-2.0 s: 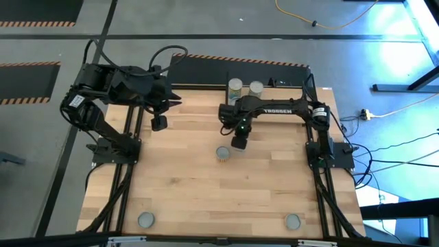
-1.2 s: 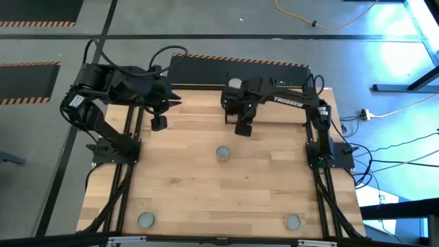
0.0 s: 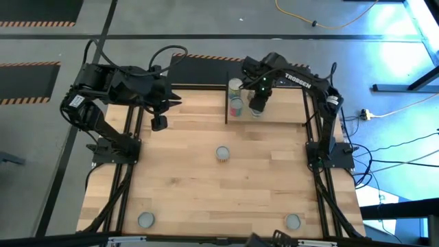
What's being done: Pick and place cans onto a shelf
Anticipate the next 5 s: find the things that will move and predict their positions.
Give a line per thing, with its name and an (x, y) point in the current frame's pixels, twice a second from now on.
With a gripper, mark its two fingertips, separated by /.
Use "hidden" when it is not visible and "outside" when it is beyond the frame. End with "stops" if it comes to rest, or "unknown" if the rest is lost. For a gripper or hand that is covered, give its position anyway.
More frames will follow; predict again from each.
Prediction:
robot's left gripper: (181, 99)/(182, 102) (181, 96)/(182, 99) (181, 96)/(182, 99) (181, 96)/(182, 99) (180, 95)/(181, 99) (178, 86)/(179, 88) (168, 89)/(170, 90) (169, 94)/(171, 94) (165, 96)/(167, 96) stops
robot's right gripper: (260, 103)/(260, 103) (257, 104)/(257, 104) (258, 102)/(259, 101) (258, 104)/(259, 101) (259, 93)/(260, 90) (260, 76)/(262, 72) (278, 72)/(279, 67) stops

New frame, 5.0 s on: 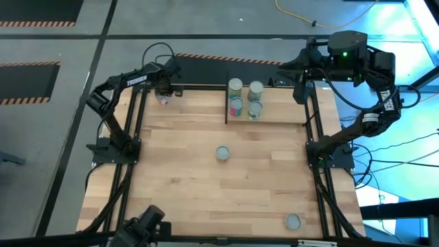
pink and white can: (163, 97) (167, 97) (171, 98) (189, 105) (219, 131) (242, 161) (240, 172) stops
robot's left gripper: (166, 95)/(167, 95) (167, 97)/(168, 97) (171, 99)/(172, 99) (193, 106)/(193, 106) (221, 133)/(221, 133) (236, 162)/(236, 162) (238, 172)/(238, 172) (238, 174)/(237, 175) (244, 169)/(243, 170) (235, 148)/(234, 150) (210, 121)/(210, 123)
robot's right gripper: (276, 73)/(278, 68) (276, 73)/(278, 68) (277, 73)/(278, 68) (277, 74)/(278, 69) (278, 76)/(279, 71) (278, 76)/(279, 71) (278, 76)/(279, 71) (278, 76)/(279, 71) (278, 76)/(279, 71) (283, 87)/(284, 82) (274, 116)/(275, 112)

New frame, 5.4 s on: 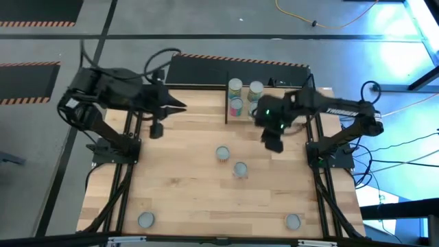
robot's right gripper: (262, 143)/(262, 139) (241, 163)/(242, 159) (240, 166)/(241, 162) (241, 165)/(241, 163) (237, 166)/(237, 164) (243, 162)/(243, 159) (242, 163)/(243, 161) (243, 166)/(243, 163) (241, 168)/(241, 166) (243, 165)/(243, 165) (247, 148)/(247, 148)

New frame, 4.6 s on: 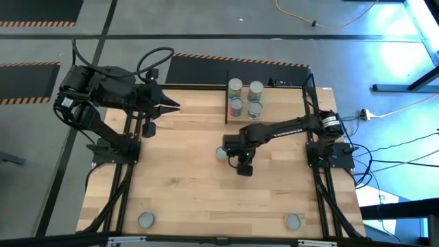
pink and white can: hidden hidden (257, 117) (275, 82) (280, 82) (276, 88) (276, 90) (276, 91) (276, 91) (279, 90) (285, 88)
robot's left gripper: (180, 106)/(180, 109) (180, 106)/(180, 109) (180, 105)/(180, 108) (186, 103)/(186, 106) (186, 94)/(187, 97) (186, 88)/(186, 90) stops
robot's right gripper: (243, 163)/(243, 162) (250, 144)/(250, 143) (261, 108)/(262, 108) (284, 74)/(284, 74) (287, 74)/(287, 74) (281, 83)/(281, 83) (280, 89)/(280, 89) (281, 88)/(281, 88) (281, 87)/(281, 87) (284, 89)/(284, 89) (292, 82)/(292, 82)

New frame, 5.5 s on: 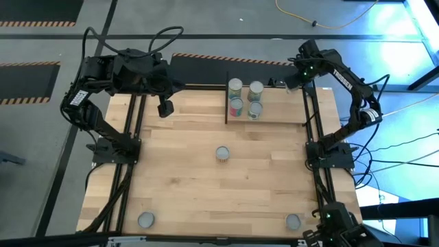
pink and white can: (291, 86) (291, 88) (291, 91) (290, 93) (290, 93) (290, 94) (289, 95) (289, 95) (289, 95) (289, 95) (292, 93)
robot's right gripper: (297, 83)/(298, 83) (298, 85)/(298, 85) (296, 87)/(296, 87) (295, 89)/(295, 89) (294, 89)/(295, 89) (294, 89)/(295, 88) (292, 89)/(294, 87) (280, 89)/(280, 89) (279, 100)/(279, 100) (282, 99)/(282, 99) (287, 97)/(287, 97)

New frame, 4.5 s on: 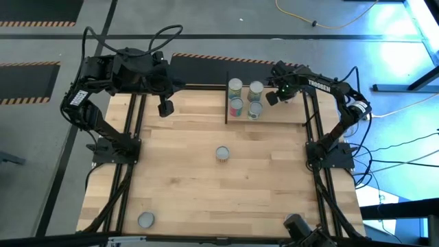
robot's left gripper: (187, 84)/(187, 86) (187, 84)/(187, 86) (186, 84)/(187, 87) (182, 101)/(182, 103) (192, 123)/(191, 125) (213, 138)/(213, 141) (224, 155)/(223, 157) (224, 159)/(223, 161) (223, 156)/(222, 158) stops
robot's right gripper: (282, 99)/(282, 99) (287, 97)/(287, 97) (278, 95)/(278, 95) (260, 83)/(260, 83) (245, 97)/(245, 97) (262, 110)/(262, 110) (273, 108)/(273, 108) stops

